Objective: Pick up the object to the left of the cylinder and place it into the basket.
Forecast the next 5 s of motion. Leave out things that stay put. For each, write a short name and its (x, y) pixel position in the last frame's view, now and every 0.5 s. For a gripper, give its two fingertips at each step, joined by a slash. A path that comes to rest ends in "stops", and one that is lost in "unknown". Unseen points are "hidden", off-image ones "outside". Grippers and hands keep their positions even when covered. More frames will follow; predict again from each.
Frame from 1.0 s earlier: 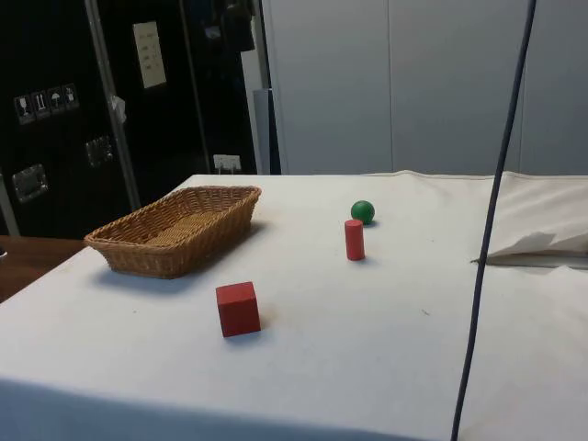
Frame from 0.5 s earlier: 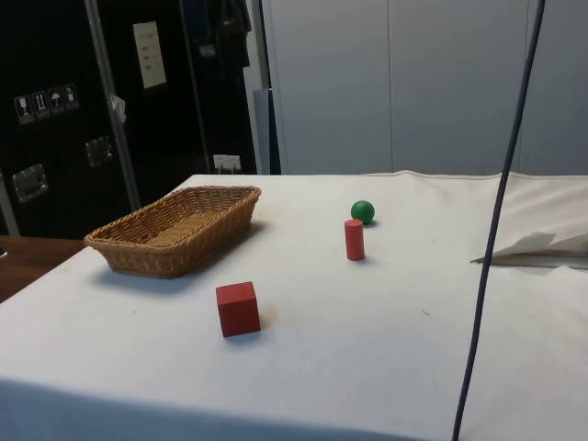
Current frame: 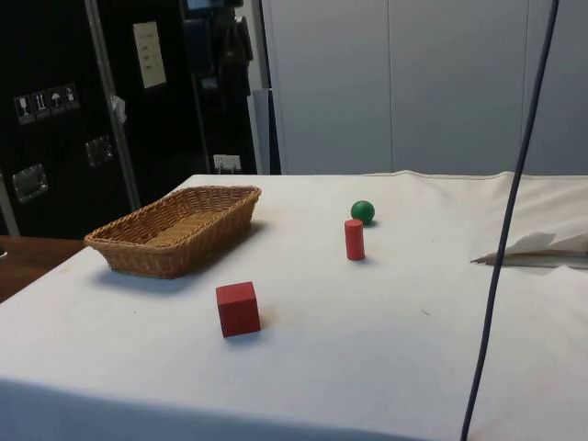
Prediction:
red cube: (238, 310) (238, 310) (238, 310) (238, 310) (238, 310) (238, 310) (238, 309) (235, 301) (219, 273) (204, 242) (186, 211)
black robot gripper: (214, 112)/(241, 95) (212, 151)/(239, 130) (214, 180)/(240, 158) (216, 220)/(240, 195) (220, 262)/(241, 232) (224, 301)/(242, 267) (228, 320)/(244, 287) (227, 314)/(238, 288) (210, 284)/(223, 260) (194, 251)/(209, 229) (177, 218)/(192, 199)

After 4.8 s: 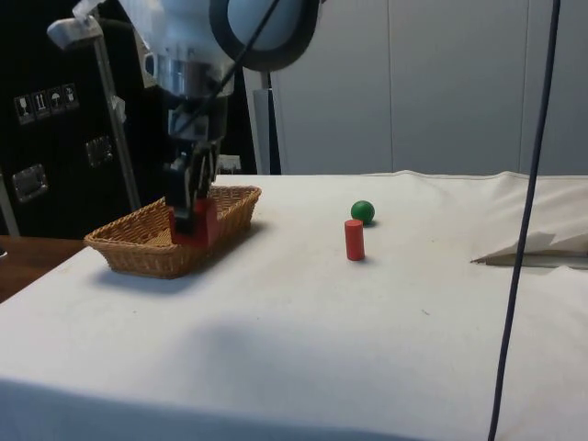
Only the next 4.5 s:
red cube: (193, 223) (176, 193) (171, 181) (179, 186) (186, 191) (190, 200) (194, 209) (198, 217) stops
black robot gripper: (184, 231)/(198, 210) (168, 200)/(183, 183) (163, 187)/(179, 173) (170, 193)/(186, 179) (177, 198)/(193, 186) (182, 208)/(197, 194) (186, 217)/(201, 203) (190, 224)/(204, 210) (187, 220)/(203, 205) (184, 216)/(204, 199)

